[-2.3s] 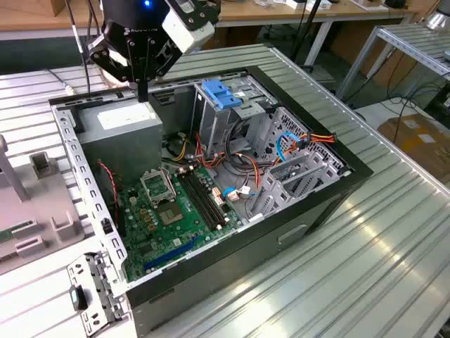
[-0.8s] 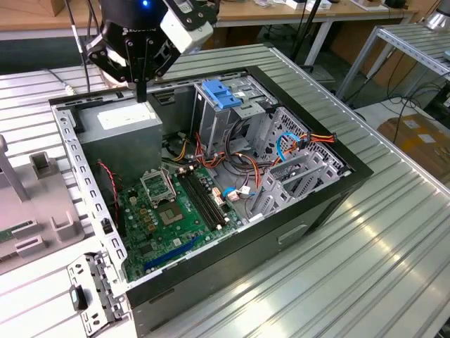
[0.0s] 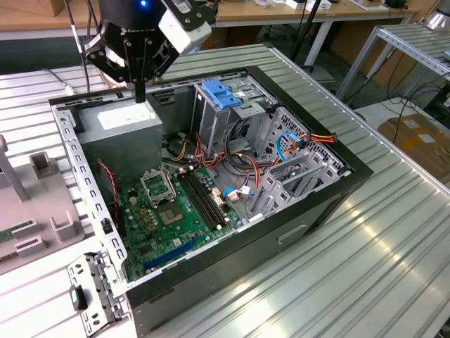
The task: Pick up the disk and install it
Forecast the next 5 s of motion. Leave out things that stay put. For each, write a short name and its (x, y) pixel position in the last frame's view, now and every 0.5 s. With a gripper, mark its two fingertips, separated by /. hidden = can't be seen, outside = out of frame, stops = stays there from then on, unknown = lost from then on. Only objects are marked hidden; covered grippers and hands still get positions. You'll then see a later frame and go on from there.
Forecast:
gripper: (140, 101)/(139, 101) (139, 101)/(139, 101) (138, 101)/(138, 101) (138, 101)/(137, 101) (137, 102)/(137, 102) (135, 102)/(135, 102) (134, 102)/(134, 102) (133, 102)/(133, 102) stops

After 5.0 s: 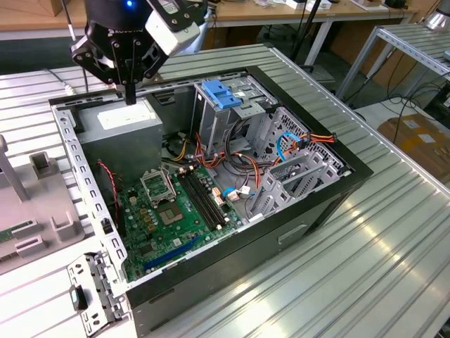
gripper: (130, 103)/(130, 103) (128, 103)/(128, 103) (127, 104)/(126, 104) (124, 104)/(124, 104) (123, 105)/(122, 105) (121, 105)/(120, 105) (119, 105)/(118, 105) (116, 106)/(116, 106) (115, 106)/(114, 106) (113, 107)/(112, 107) (110, 107)/(110, 107)

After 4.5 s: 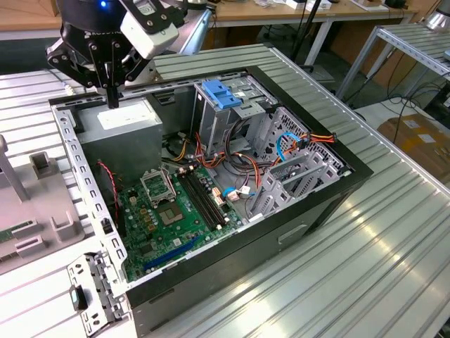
gripper: (113, 107)/(112, 107) (110, 107)/(110, 107) (108, 108)/(108, 108) (105, 108)/(105, 108) (103, 109)/(102, 109) (99, 110)/(99, 110) (96, 110)/(96, 110) (92, 111)/(92, 111) (89, 112)/(88, 112) (85, 113)/(84, 113) (82, 113)/(81, 114)

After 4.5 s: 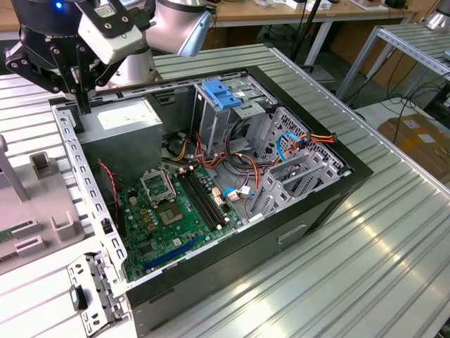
gripper: (85, 113)/(84, 113) (82, 113)/(81, 114) (80, 114)/(79, 114) (76, 115)/(76, 115) (74, 115)/(74, 115) (72, 116)/(72, 116) (69, 117)/(69, 117) (67, 117)/(67, 117) (63, 118)/(62, 118) (60, 119)/(59, 119) (56, 120)/(56, 120)

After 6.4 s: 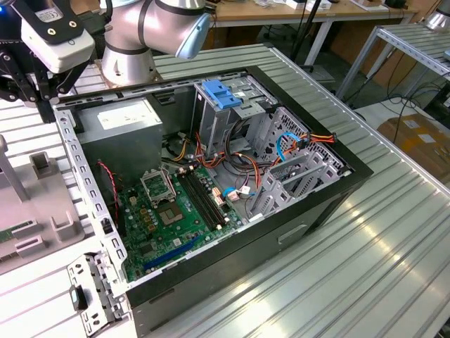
gripper: (50, 121)/(49, 122) (49, 122)/(48, 122) (47, 122)/(46, 122) (45, 122)/(44, 123) (44, 123)/(43, 123) (43, 123)/(42, 123) (42, 123)/(41, 123) (40, 124)/(39, 124) (39, 124)/(38, 124) (38, 124)/(37, 125) (34, 125)/(33, 125)

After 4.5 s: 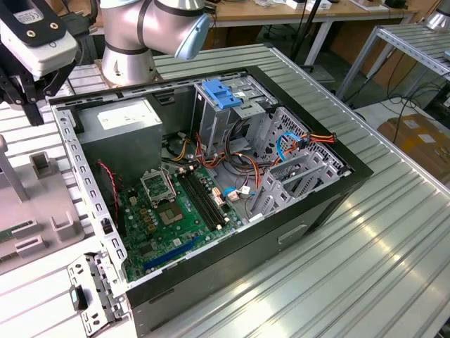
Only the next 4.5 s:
gripper: (38, 124)/(37, 125) (34, 125)/(33, 125) (31, 126)/(31, 126) (27, 126)/(27, 126) (21, 127)/(21, 127) (17, 128)/(16, 128) (11, 130)/(11, 130) (5, 131)/(4, 131) outside outside

